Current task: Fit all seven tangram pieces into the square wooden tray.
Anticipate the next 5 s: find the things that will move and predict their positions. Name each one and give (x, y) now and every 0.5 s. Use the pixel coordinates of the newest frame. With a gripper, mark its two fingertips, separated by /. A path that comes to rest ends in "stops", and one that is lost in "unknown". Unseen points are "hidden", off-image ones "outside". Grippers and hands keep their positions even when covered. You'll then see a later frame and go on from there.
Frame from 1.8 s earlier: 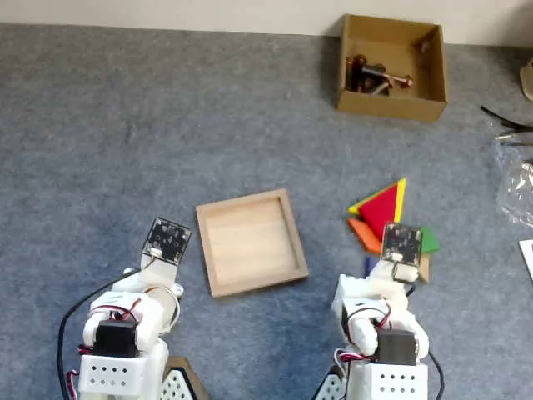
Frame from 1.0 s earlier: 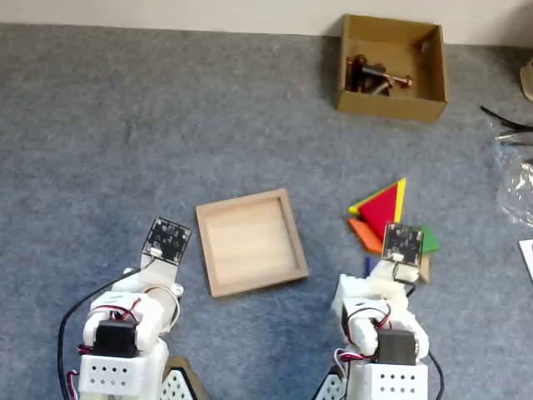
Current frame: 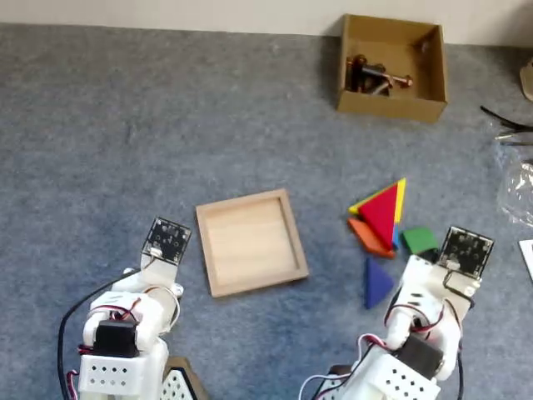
right gripper: (425, 276)/(431, 278) (417, 277)/(423, 278) (409, 278)/(415, 278) (403, 274)/(410, 273) (407, 249)/(413, 249) (400, 223)/(407, 223) (396, 206)/(403, 207) (388, 204)/(396, 205) (380, 203)/(388, 204) (373, 207)/(381, 207) (362, 213)/(370, 213)

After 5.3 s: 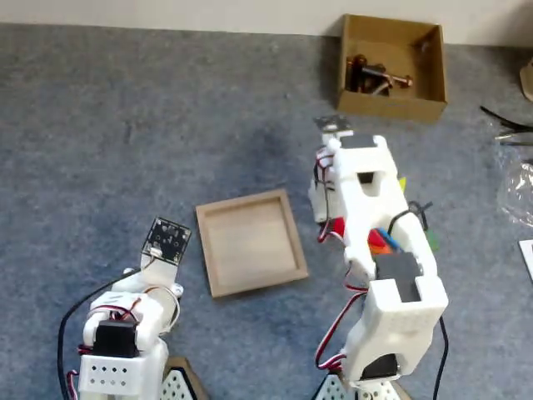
red large triangle: (361, 221) (356, 221) (356, 220) (358, 219) (360, 220) (361, 222) (356, 232) (359, 234) (349, 241) (341, 243) (336, 232)
orange parallelogram: (368, 241) (367, 242) (367, 242) (368, 242) (369, 243) (370, 244) (355, 277) (355, 277) (326, 303) (283, 342) (283, 342)
right gripper: (350, 215)/(358, 214) (340, 215)/(350, 212) (340, 218)/(358, 210) (343, 224)/(373, 205) (344, 229)/(376, 204) (347, 233)/(380, 208) (341, 247)/(372, 222) (344, 248)/(374, 224) (338, 253)/(364, 232) (334, 253)/(359, 233) (328, 241)/(354, 222)

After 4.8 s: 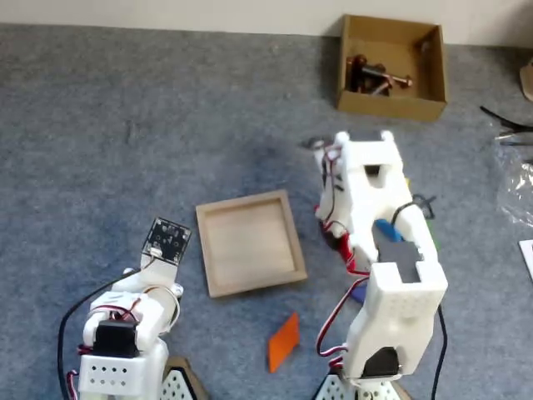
red large triangle: (343, 233) (326, 230) (308, 226) (286, 227) (262, 230) (242, 238) (235, 238) (232, 237) (235, 238) stops
right gripper: (336, 243)/(361, 223) (317, 238)/(344, 221) (297, 233)/(327, 218) (275, 232)/(306, 219) (249, 234)/(281, 221) (230, 242)/(262, 229) (223, 243)/(255, 229) (219, 242)/(252, 227) (222, 242)/(255, 228) stops

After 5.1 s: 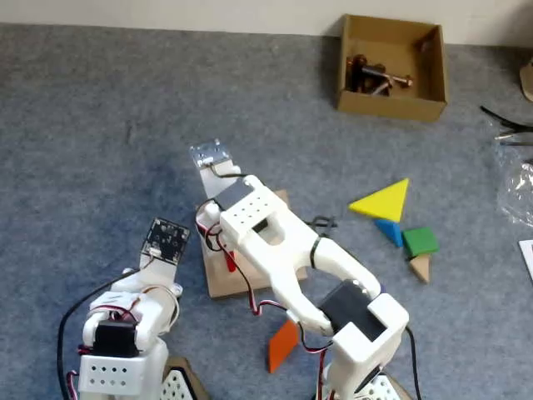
red large triangle: (237, 238) (233, 230) (234, 232) (235, 243) (236, 247) (232, 242) (230, 238) (230, 238) (230, 239) (229, 242) (229, 245)
left gripper: (155, 278)/(162, 281) (130, 278)/(137, 279) stops

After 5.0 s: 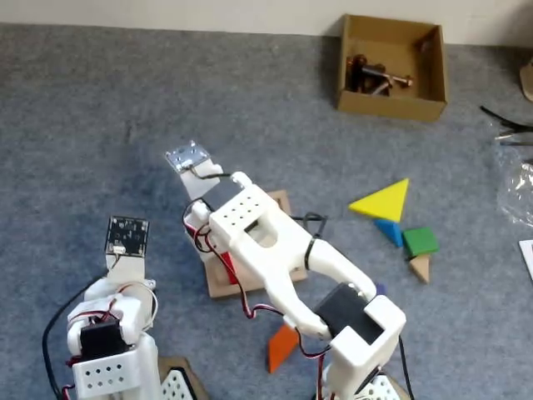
right gripper: (217, 248)/(254, 228) (231, 237)/(263, 217) (253, 229)/(274, 217) (254, 239)/(266, 232) (245, 249)/(252, 245) (240, 258)/(247, 254) (256, 246)/(262, 242) (323, 211)/(329, 208) (385, 183)/(392, 180) (403, 202)/(409, 196) (403, 222)/(408, 210)

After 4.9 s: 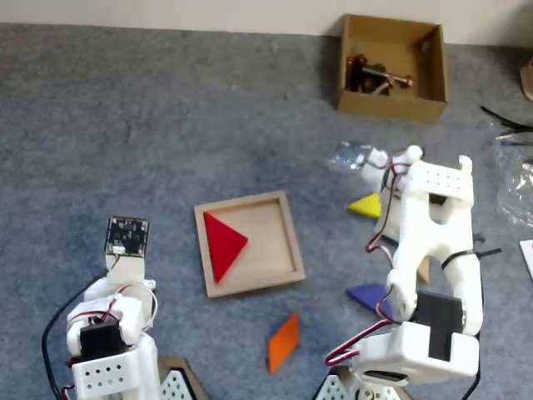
yellow large triangle: (385, 202) (385, 202) (385, 202) (385, 202) (373, 196) (361, 189) (349, 182) stops
right gripper: (403, 222)/(408, 212) (402, 225)/(408, 201) (397, 232)/(410, 193) (396, 229)/(409, 192) (384, 222)/(396, 187) (371, 215)/(384, 182) (358, 208)/(371, 177) (358, 209)/(370, 177) (359, 206)/(369, 174) (357, 203)/(366, 172) (356, 202)/(365, 171)

